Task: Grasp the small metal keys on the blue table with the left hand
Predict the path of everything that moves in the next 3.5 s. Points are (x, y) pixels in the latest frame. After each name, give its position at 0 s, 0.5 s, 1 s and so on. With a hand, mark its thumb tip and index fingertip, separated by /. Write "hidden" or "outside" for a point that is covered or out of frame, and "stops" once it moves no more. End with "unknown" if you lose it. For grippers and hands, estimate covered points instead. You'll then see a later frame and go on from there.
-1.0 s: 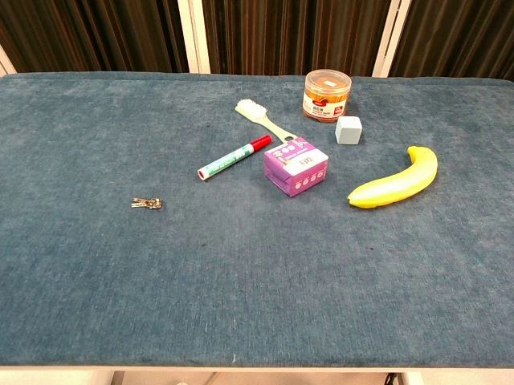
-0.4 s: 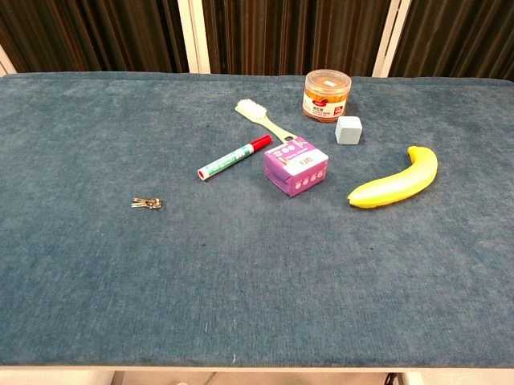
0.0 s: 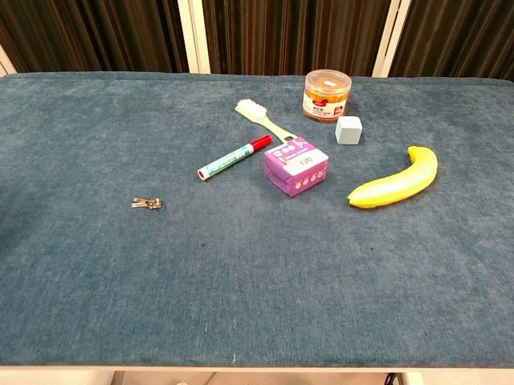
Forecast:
left robot hand: outside (10, 202)/(63, 140) (80, 212)/(119, 172) (135, 210)/(163, 182) (146, 218)/(167, 197) (153, 222)/(169, 205) (157, 213)/(161, 205) (154, 204)/(157, 200)

